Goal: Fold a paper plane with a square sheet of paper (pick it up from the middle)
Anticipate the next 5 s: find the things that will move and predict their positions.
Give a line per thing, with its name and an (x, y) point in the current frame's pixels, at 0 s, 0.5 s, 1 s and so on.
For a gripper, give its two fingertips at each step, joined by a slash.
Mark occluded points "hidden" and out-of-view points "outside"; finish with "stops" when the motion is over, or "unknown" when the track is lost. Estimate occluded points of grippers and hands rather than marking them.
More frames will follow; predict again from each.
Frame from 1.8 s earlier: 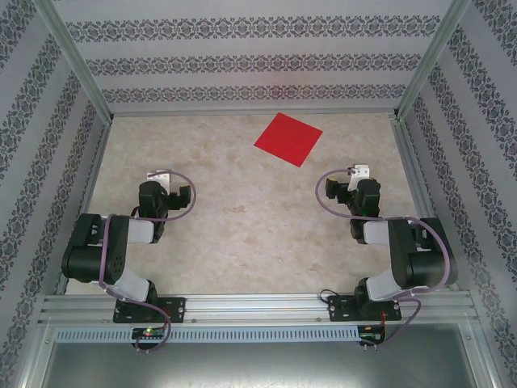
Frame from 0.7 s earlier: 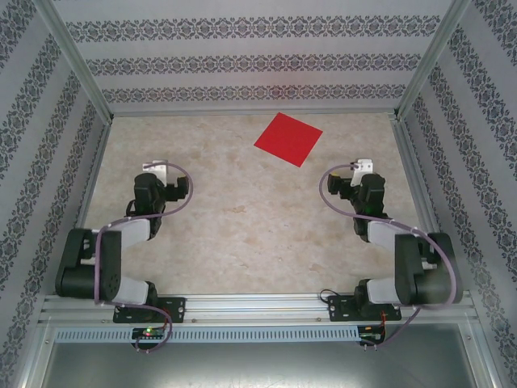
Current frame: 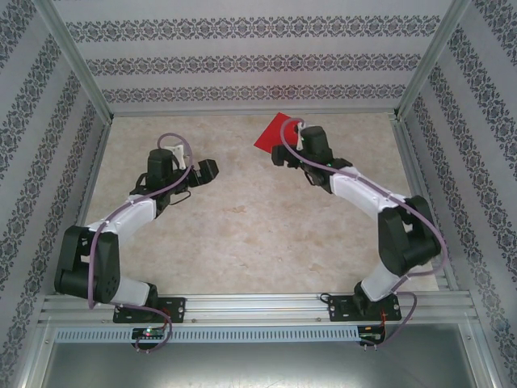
red square sheet of paper: (288, 139) (288, 139) (288, 139) (288, 139) (288, 141) (286, 148) (274, 171) (265, 191) (267, 196) stops
robot's left gripper: (196, 172)/(217, 166) (213, 176)/(232, 170) (214, 179)/(234, 174) (211, 185)/(232, 180) (210, 188)/(231, 183) (210, 186)/(232, 183) (208, 187)/(230, 184) (202, 192)/(225, 189) (192, 199)/(217, 196) (191, 203)/(216, 200) (191, 203)/(216, 200)
robot's right gripper: (278, 151)/(304, 151) (275, 146)/(299, 150) (279, 143)/(302, 148) (281, 153)/(302, 157) (283, 157)/(303, 160) (284, 165)/(302, 166) (279, 190)/(298, 188) (273, 218)/(291, 213) (263, 211)/(286, 212) (254, 195)/(278, 197) (256, 197)/(279, 197)

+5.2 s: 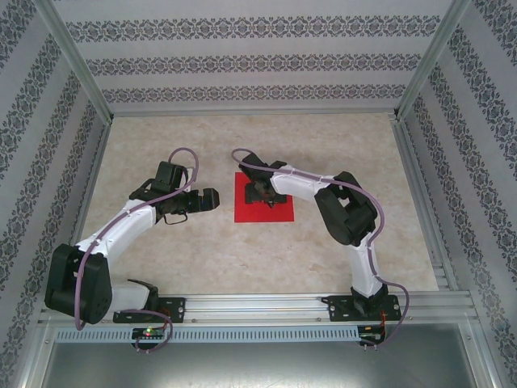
red square sheet of paper: (263, 196) (261, 202) (261, 202) (261, 202) (261, 201) (262, 200) (254, 199) (243, 199) (249, 206) (251, 210) (251, 212)
robot's left gripper: (191, 204)/(216, 201) (194, 205)/(218, 202) (195, 206)/(219, 202) (195, 206)/(219, 202) (196, 206)/(219, 202) (196, 206)/(220, 203) (190, 201)/(214, 196) (198, 195)/(217, 186) (225, 206)/(236, 201) (241, 211)/(244, 210) (243, 214)/(246, 213)
robot's right gripper: (254, 199)/(277, 198) (253, 204)/(277, 203) (251, 199)/(274, 200) (250, 199)/(272, 199) (251, 198)/(270, 198) (257, 198)/(266, 198) (247, 190)/(252, 190) (245, 197)/(249, 199) (253, 204)/(258, 206) (255, 207)/(260, 210) (255, 208)/(261, 211)

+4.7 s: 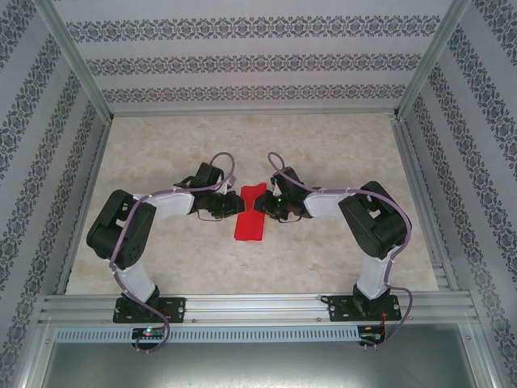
robot's right gripper: (255, 208)/(260, 211) (255, 208)/(261, 211) (255, 207)/(261, 211) (255, 207)/(261, 210) (255, 207)/(262, 211) (255, 207)/(262, 211) (256, 206)/(267, 211) (265, 203)/(273, 206) (259, 203)/(264, 206) (256, 205)/(261, 207) (256, 207)/(261, 209)

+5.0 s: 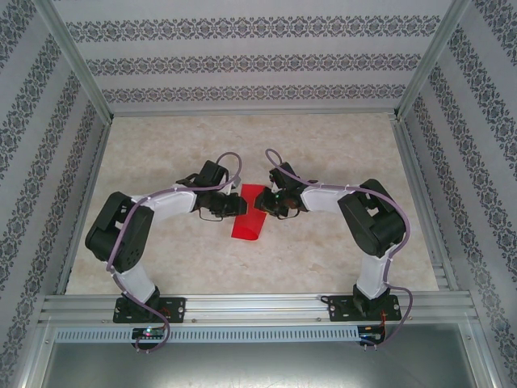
robot's left gripper: (242, 212)/(247, 212) (238, 210)/(244, 210) (239, 216)/(243, 215) (242, 217)/(246, 216) (243, 220)/(246, 220) (242, 219)/(246, 220) (241, 218)/(245, 219) (234, 213)/(244, 214) (232, 220)/(242, 220) (236, 220)/(241, 220) (236, 220)/(237, 220)

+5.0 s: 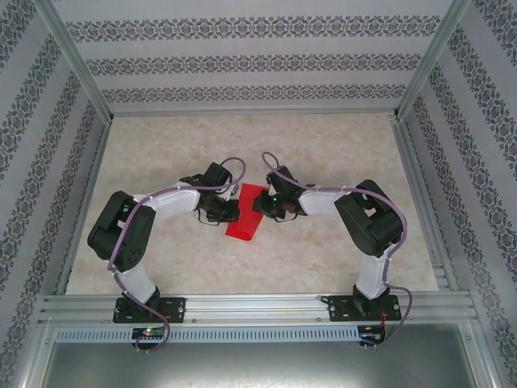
robot's left gripper: (235, 220)/(237, 220) (233, 220)/(235, 221) (228, 208)/(237, 209) (239, 210)/(244, 210) (240, 213)/(244, 214) (240, 214)/(244, 214) (240, 214)/(244, 214) (240, 214)/(244, 214) (240, 214)/(244, 214) (238, 205)/(247, 205) (230, 208)/(243, 208)
robot's right gripper: (254, 210)/(257, 211) (254, 210)/(257, 212) (254, 211)/(258, 212) (254, 211)/(257, 212) (255, 209)/(259, 210) (258, 211)/(262, 213) (248, 218)/(252, 219) (248, 227)/(252, 229) (251, 225)/(256, 227) (262, 208)/(271, 213) (255, 207)/(264, 212)

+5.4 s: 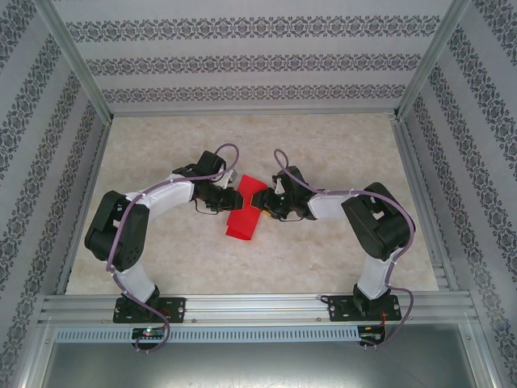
red square sheet of paper: (246, 207) (249, 207) (271, 188) (265, 197) (259, 207) (257, 211) (257, 211) (257, 211) (256, 209) (254, 208) (252, 206)
robot's left gripper: (235, 208)/(242, 207) (242, 208)/(242, 208) (260, 192)/(260, 192) (238, 205)/(239, 205) (228, 218)/(234, 216) (216, 216)/(229, 213) (215, 217)/(229, 214) (215, 217)/(228, 214) (209, 212)/(223, 208) stops
robot's right gripper: (252, 204)/(260, 209) (253, 203)/(260, 208) (275, 188)/(284, 194) (260, 199)/(273, 203) (247, 204)/(262, 206) (250, 209)/(265, 210) (252, 210)/(265, 210) (251, 210)/(265, 210) (249, 210)/(263, 210) (248, 209)/(259, 208) (250, 204)/(255, 204)

